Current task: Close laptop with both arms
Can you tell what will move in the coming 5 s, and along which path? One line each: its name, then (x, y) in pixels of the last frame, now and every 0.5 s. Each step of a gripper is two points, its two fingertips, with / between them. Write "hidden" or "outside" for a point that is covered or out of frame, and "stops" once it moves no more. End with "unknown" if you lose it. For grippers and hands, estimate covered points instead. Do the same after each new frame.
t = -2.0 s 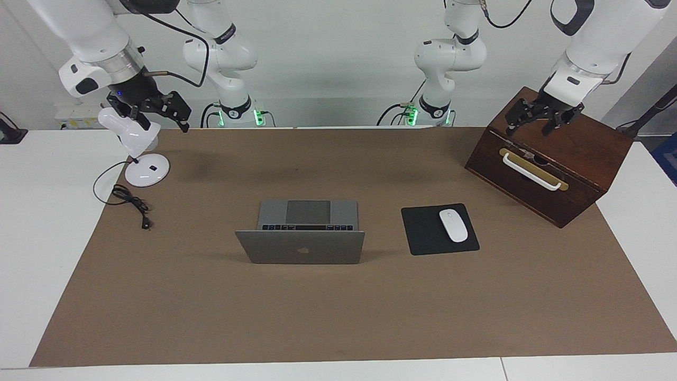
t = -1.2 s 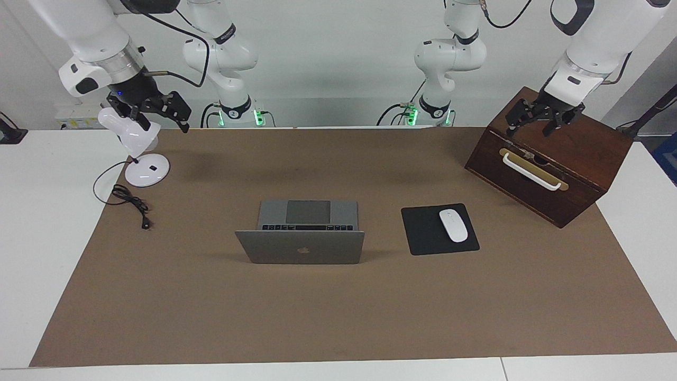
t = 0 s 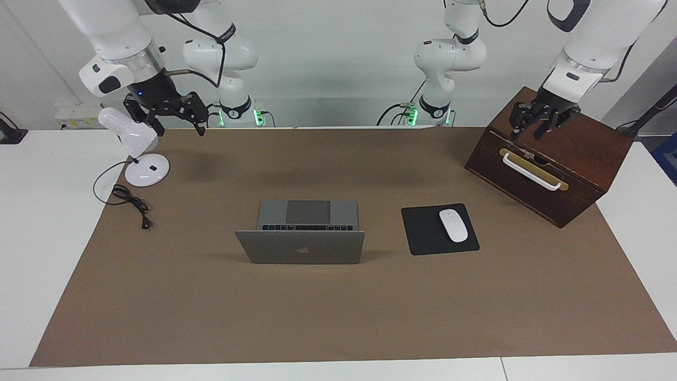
robot's left gripper: (515, 136)/(538, 135) (529, 140)/(529, 140) (484, 158)/(484, 158) (428, 163)/(428, 163) (388, 163)/(388, 163) (365, 179)/(366, 180) (362, 193)/(362, 193) (356, 203)/(356, 204) (353, 213)/(353, 214) stops
robot's right gripper: (163, 134)/(201, 134) (168, 147)/(206, 146) (172, 157)/(210, 155) (171, 162)/(209, 160) (177, 187)/(216, 184) (193, 207)/(222, 204) (227, 228)/(232, 227) (242, 240)/(242, 240) (260, 251)/(261, 251) (267, 260)/(267, 260) (276, 258)/(277, 258)

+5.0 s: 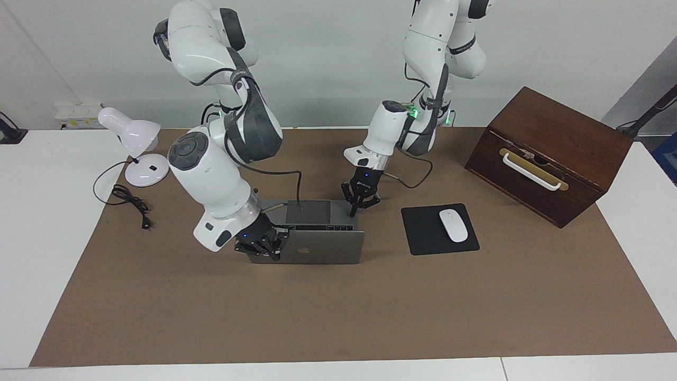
robot's right gripper: (276, 258)/(277, 258) (282, 251)/(283, 251) (286, 246)/(286, 246) (290, 239)/(290, 239) (296, 235)/(296, 235) (296, 236)/(296, 236) (297, 236)/(297, 236) (298, 236)/(298, 236) stops

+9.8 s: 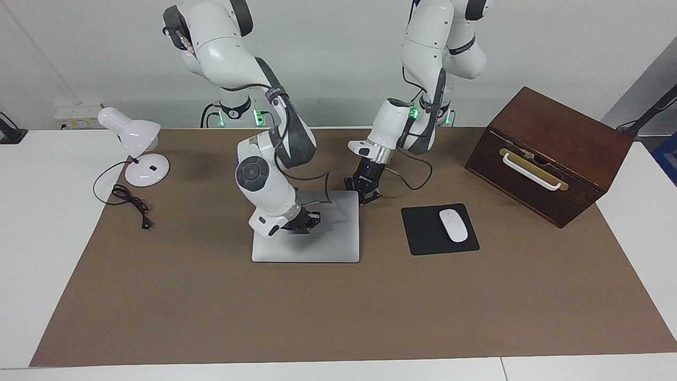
robot's left gripper: (353, 212)/(353, 213) (353, 212)/(353, 212) (353, 212)/(353, 212) (353, 211)/(353, 211) (353, 211)/(353, 211) (353, 211)/(354, 211) (358, 199)/(358, 199) (375, 166)/(375, 167) (411, 138)/(417, 140) (449, 135)/(480, 140) (494, 130)/(526, 131)
robot's right gripper: (307, 232)/(307, 232) (307, 232)/(307, 232) (307, 231)/(307, 231) (303, 225)/(303, 225) (292, 212)/(293, 212) (272, 189)/(272, 189) (246, 166)/(271, 163) (207, 137)/(245, 134) (178, 139)/(217, 138) (173, 129)/(213, 128) (161, 131)/(201, 130)

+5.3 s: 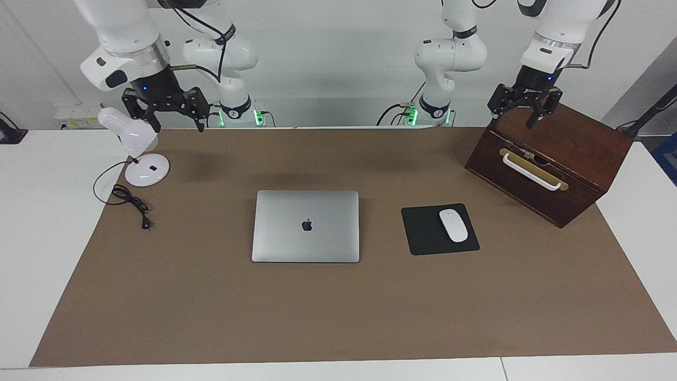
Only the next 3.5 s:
robot's left gripper: (498, 122)/(531, 122) (523, 120)/(556, 118) (513, 140)/(547, 138) (509, 138)/(542, 136) (507, 143)/(540, 140) (509, 141)/(542, 139) (511, 138)/(544, 136) (512, 137)/(545, 134)

